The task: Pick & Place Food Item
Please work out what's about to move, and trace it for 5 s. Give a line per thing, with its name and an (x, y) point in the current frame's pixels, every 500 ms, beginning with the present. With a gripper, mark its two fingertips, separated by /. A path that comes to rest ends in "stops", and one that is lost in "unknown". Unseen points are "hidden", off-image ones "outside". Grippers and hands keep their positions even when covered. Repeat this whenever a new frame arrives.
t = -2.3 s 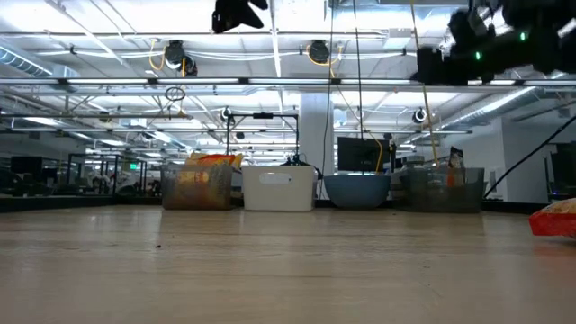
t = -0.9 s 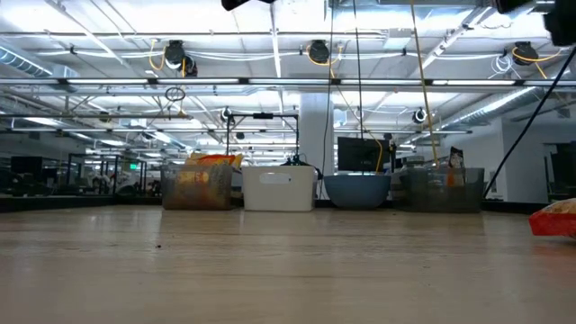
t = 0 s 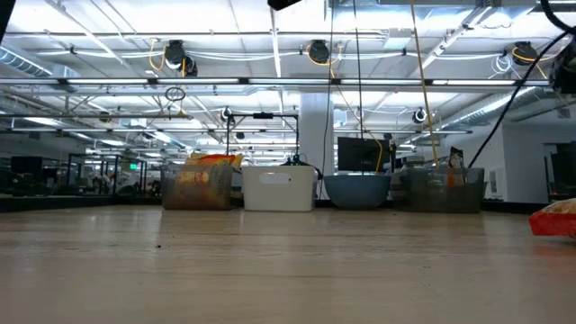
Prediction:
red and yellow ramen packet: (562, 219) (562, 219) (562, 219) (562, 218) (565, 213) (567, 208) (562, 173) (515, 127) (440, 74) (365, 22) (333, 1)

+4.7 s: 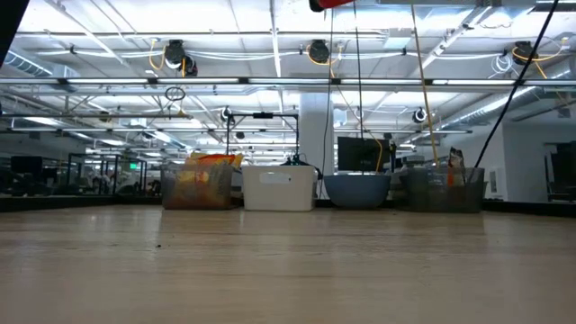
red and yellow ramen packet: (335, 1) (332, 1) (330, 1) (328, 1) (329, 1) (351, 4) (355, 5) (342, 8) (337, 9) (338, 8) (348, 7)

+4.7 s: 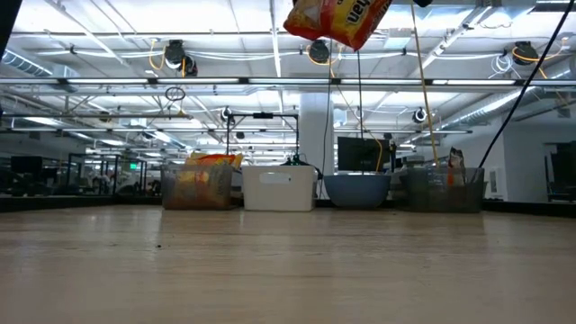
red and yellow ramen packet: (338, 8) (355, 6) (372, 4) (364, 1) hidden (335, 1) (330, 1) (326, 1) (322, 2) (309, 5) (290, 11)

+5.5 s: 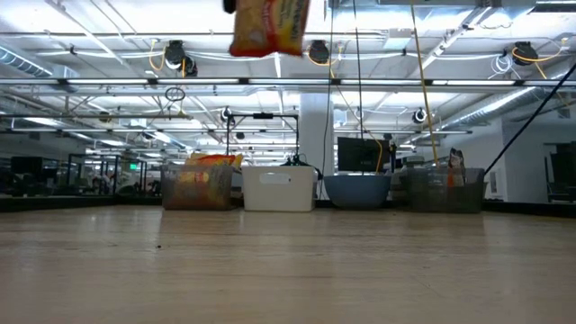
red and yellow ramen packet: (271, 16) (235, 65) (212, 100) (205, 114) (202, 128) (203, 143) (205, 157) (206, 165) stops
robot's left gripper: outside (232, 36)/(232, 36) (212, 70)/(212, 70) (205, 89)/(205, 89) (202, 95)/(202, 95) (205, 113)/(205, 112) (208, 128)/(208, 128) (210, 144)/(210, 144) (212, 142)/(212, 140) (207, 135)/(210, 123) (193, 71)/(196, 60)
robot's right gripper: outside outside outside/(365, 20) outside/(361, 19) (352, 0)/(357, 22) (351, 2)/(357, 24) (351, 2)/(357, 24) (351, 2)/(357, 24) (351, 3)/(357, 25) (351, 2)/(357, 24) (357, 5)/(362, 23)

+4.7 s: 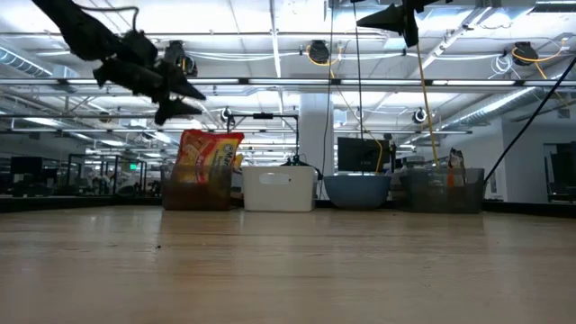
robot's left gripper: (203, 113)/(206, 100) (183, 46)/(184, 38) (152, 18)/(152, 17) (124, 18)/(124, 17) (119, 60)/(119, 60) (141, 90)/(141, 90) (149, 112)/(150, 111) (150, 112)/(151, 111) (152, 105)/(152, 105) (155, 104)/(155, 102) (149, 91)/(149, 90)
robot's right gripper: (351, 2)/(357, 24) (372, 12)/(375, 22) (424, 13)/(424, 13) (425, 32)/(425, 32) (428, 61)/(428, 61) (430, 58)/(430, 58) (429, 78)/(429, 78) (434, 119)/(434, 119) (445, 144)/(445, 144) stops

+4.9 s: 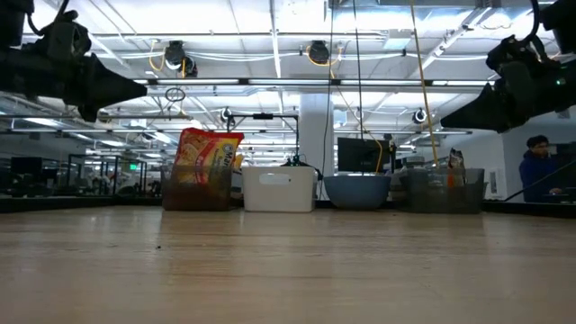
robot's left gripper: (149, 91)/(149, 90) (140, 115)/(140, 114) (136, 115)/(136, 114) (136, 116)/(136, 114) (135, 115)/(135, 113) (131, 96)/(130, 94) (131, 64)/(128, 62) (132, 70)/(129, 67) (132, 65)/(129, 62) stops
robot's right gripper: (446, 147)/(446, 147) (452, 135)/(452, 135) (455, 137)/(455, 137) (450, 135)/(450, 135) (452, 111)/(452, 111) stops

